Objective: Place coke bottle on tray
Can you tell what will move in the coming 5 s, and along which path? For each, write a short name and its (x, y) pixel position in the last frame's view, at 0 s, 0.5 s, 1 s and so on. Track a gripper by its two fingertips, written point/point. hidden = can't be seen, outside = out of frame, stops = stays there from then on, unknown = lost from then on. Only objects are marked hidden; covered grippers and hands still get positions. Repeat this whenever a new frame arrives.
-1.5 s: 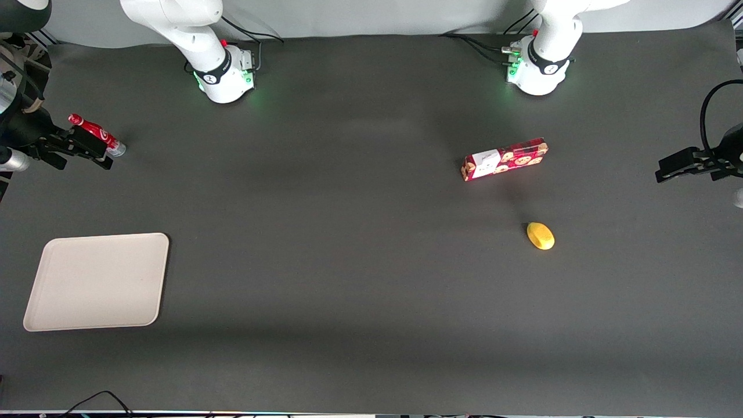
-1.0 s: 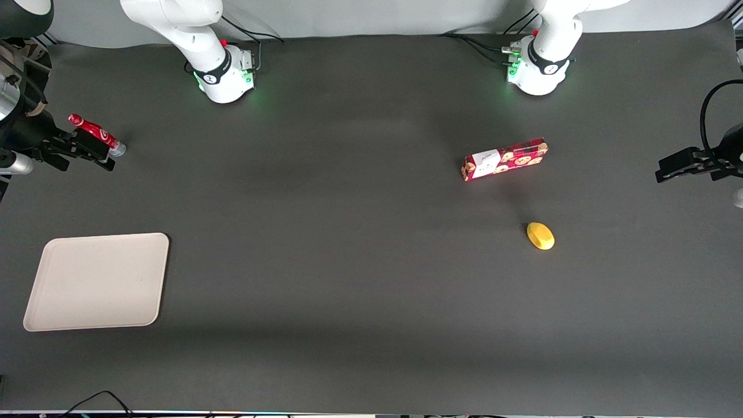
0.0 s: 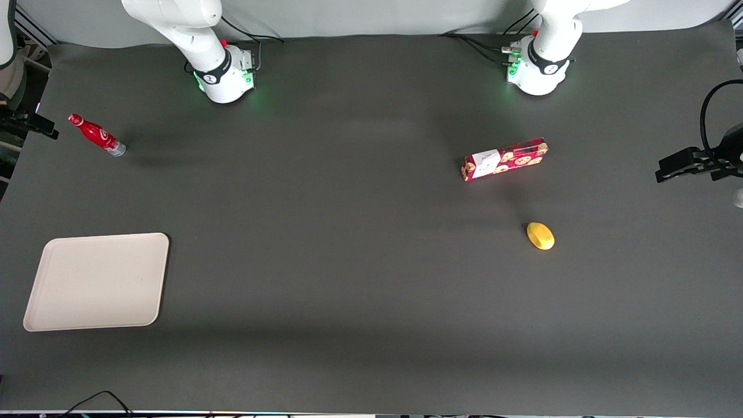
red coke bottle: (100, 137) (100, 137) (100, 137) (100, 137) (100, 137) (99, 137) (93, 137) (80, 137) (39, 148) (9, 196) (6, 240)
gripper: (19, 133)/(56, 137) (47, 128)/(78, 130) (52, 122)/(82, 125) (61, 121)/(90, 125) (63, 121)/(91, 125) (70, 124)/(91, 127) (77, 126)/(87, 127) (75, 127)/(85, 128) (12, 131)/(25, 133) outside outside

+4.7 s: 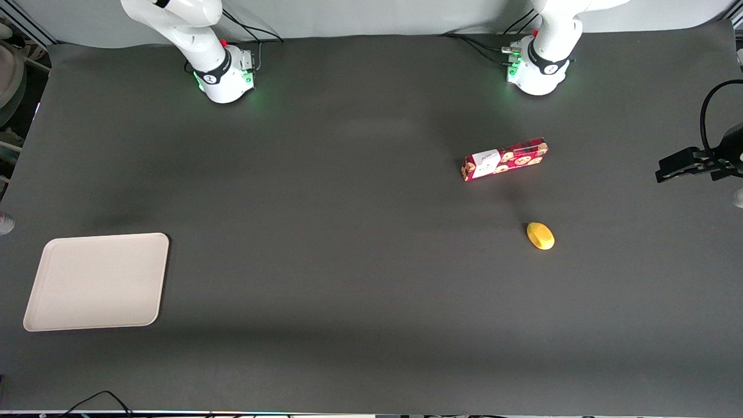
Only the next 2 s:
red coke bottle: (0, 223) (11, 256) (22, 289) (32, 289) (35, 289)
gripper: outside outside outside/(4, 285) (4, 282)/(15, 283) outside/(17, 285)

